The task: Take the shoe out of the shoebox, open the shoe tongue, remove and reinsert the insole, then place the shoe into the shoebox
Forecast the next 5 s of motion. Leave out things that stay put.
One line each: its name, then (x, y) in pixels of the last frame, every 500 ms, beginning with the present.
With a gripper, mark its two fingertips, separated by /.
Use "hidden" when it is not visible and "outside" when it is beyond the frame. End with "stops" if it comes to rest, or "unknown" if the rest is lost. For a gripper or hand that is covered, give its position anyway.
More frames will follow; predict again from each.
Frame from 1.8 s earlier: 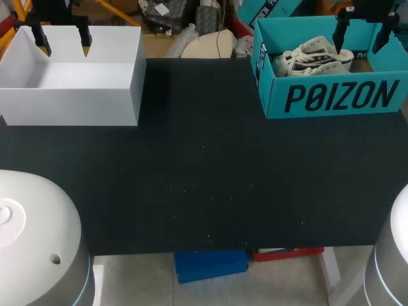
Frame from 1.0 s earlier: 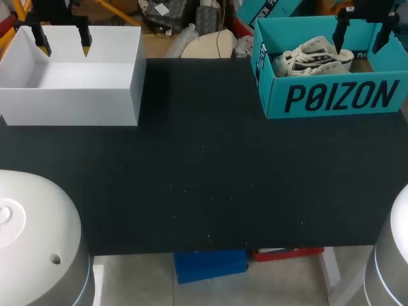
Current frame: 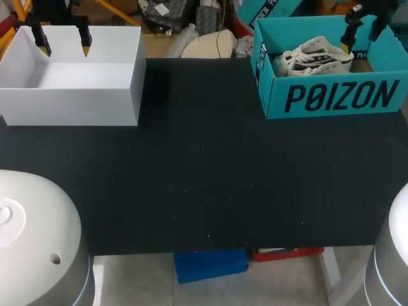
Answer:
black and white sneaker: (332, 82) (332, 82) (332, 82) (332, 82) (332, 82) (332, 82) (332, 82) (332, 82) (332, 82) (334, 78) (338, 70)
robot's right gripper: (346, 53)/(370, 41) (350, 57)/(359, 38) (344, 58)/(344, 38) (340, 57)/(337, 38) (339, 58)/(335, 40) (339, 59)/(335, 42) (334, 66)/(330, 55) (331, 74)/(328, 66) (328, 83)/(325, 77) (326, 84)/(325, 82) (334, 70)/(334, 70)

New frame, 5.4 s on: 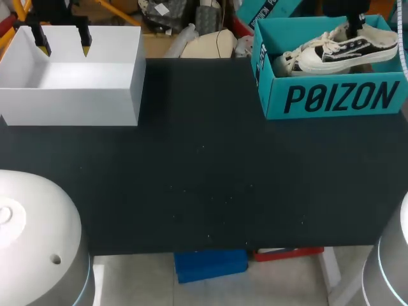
black and white sneaker: (347, 50) (296, 76) (245, 102) (204, 128) (205, 157) stops
blue and cream insole: (350, 54) (299, 79) (247, 105) (206, 131) (207, 160) stops
robot's right gripper: (348, 42)/(347, 42) (315, 24)/(315, 24) (243, 53)/(243, 52) (203, 118)/(203, 117) (208, 145)/(208, 144) (214, 149)/(215, 136) (222, 129)/(217, 103) (247, 129)/(241, 101) (249, 130)/(242, 102) (254, 144)/(251, 117) (251, 162)/(251, 136)

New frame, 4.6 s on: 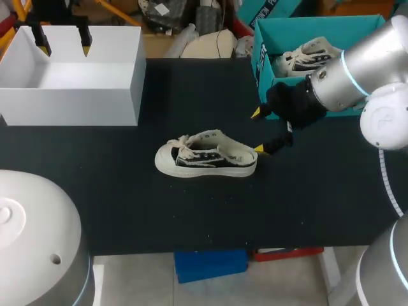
robot's left gripper: (52, 54)/(85, 54) (52, 54)/(85, 54) (52, 54)/(85, 54) (52, 54)/(85, 54) (52, 54)/(85, 54) (80, 55)/(114, 56) (119, 78)/(150, 88) (131, 85)/(165, 92) (140, 93)/(176, 98) (174, 119)/(207, 127) (192, 135)/(223, 146)
robot's right gripper: (254, 150)/(253, 122) (251, 163)/(250, 137) (243, 170)/(242, 146) (236, 174)/(236, 151) stops

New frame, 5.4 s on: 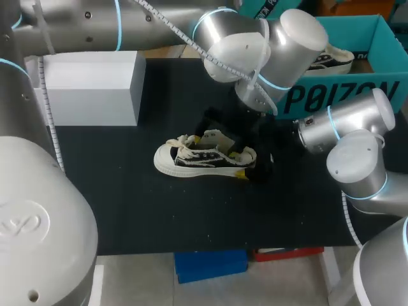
robot's left gripper: (198, 143)/(227, 154) (195, 144)/(215, 153) (207, 146)/(207, 147) (207, 137)/(208, 137) (180, 133)/(183, 134) (146, 134)/(171, 142) (136, 142)/(166, 150) (150, 129)/(181, 139) (188, 120)/(199, 125) (199, 128)/(199, 128) (202, 129)/(202, 129)

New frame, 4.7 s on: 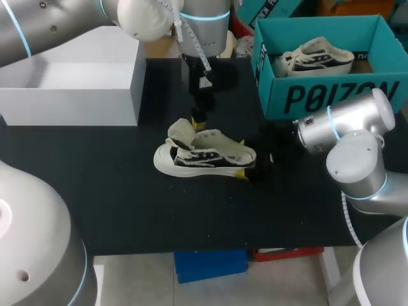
robot's left gripper: (199, 129)/(199, 129) (206, 128)/(206, 128) (210, 134)/(210, 134) (214, 146)/(214, 146) (212, 145)/(212, 145) (217, 159)/(217, 159) (219, 167)/(219, 167) (219, 170)/(219, 170) (218, 166)/(217, 171) (214, 163)/(213, 170) (212, 159)/(211, 168)

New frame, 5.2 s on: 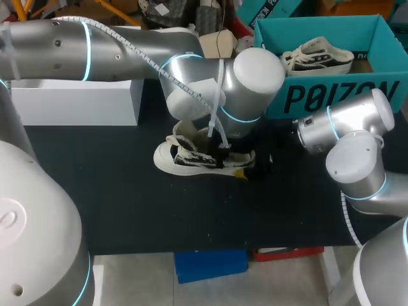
blue and cream insole: (206, 159) (206, 158) (206, 157) (206, 156) (206, 155) (207, 154) (210, 157) (211, 156) (215, 155) (226, 149) (238, 143)
robot's left gripper: (211, 155)/(211, 165) (210, 153)/(210, 162) (211, 159)/(211, 161) (210, 160)/(210, 161) (209, 154)/(209, 155) (211, 155)/(211, 155) (217, 149)/(214, 161) (223, 149)/(220, 161) (236, 150)/(234, 162) (241, 154)/(240, 157) (246, 151)/(245, 154)

